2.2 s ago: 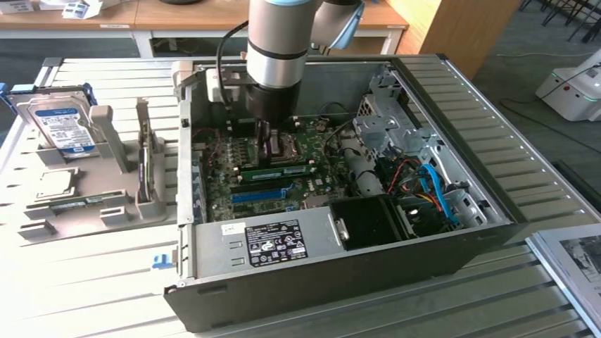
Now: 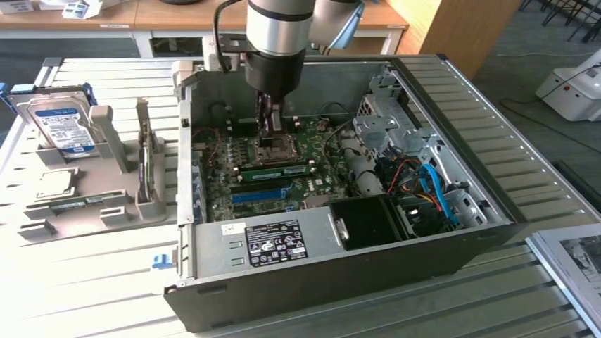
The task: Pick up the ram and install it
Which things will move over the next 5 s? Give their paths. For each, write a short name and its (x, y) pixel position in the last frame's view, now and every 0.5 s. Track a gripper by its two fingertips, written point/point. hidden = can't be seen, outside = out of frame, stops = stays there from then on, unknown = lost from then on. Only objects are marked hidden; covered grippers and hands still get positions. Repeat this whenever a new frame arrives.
black robot gripper: (260, 146)/(260, 143) (259, 142)/(259, 139) (259, 138)/(259, 135) (259, 135)/(259, 132) (259, 132)/(259, 130) (260, 132)/(260, 130) (260, 132)/(260, 130) (262, 132)/(262, 129) (264, 132)/(264, 129) (266, 131)/(266, 129) (270, 131)/(270, 129)

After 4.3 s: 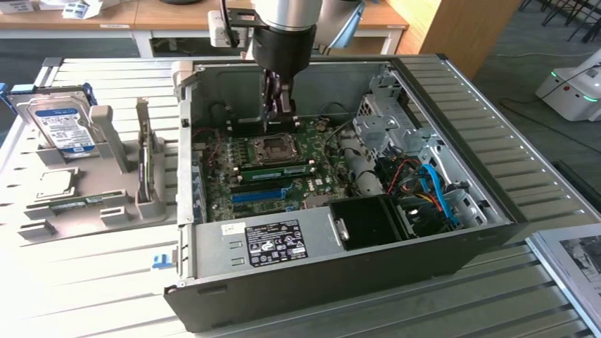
black robot gripper: (265, 131)/(265, 129) (269, 131)/(269, 129) (272, 131)/(272, 128) (275, 131)/(275, 128) (277, 131)/(277, 128) stops

